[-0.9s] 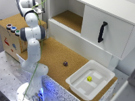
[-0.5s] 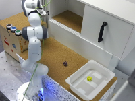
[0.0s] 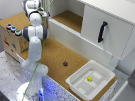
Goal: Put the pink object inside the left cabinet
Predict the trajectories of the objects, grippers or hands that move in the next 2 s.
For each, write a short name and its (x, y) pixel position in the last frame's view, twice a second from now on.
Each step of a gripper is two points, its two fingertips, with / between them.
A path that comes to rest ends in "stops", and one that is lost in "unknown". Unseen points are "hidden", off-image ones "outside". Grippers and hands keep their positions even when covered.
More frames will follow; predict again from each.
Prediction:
pink block: hidden hidden hidden (46, 21) (53, 22)
gripper: (40, 20)/(33, 21) (38, 21)/(34, 21) (39, 20)/(36, 20) (48, 18)/(45, 18) (57, 20)/(55, 19)

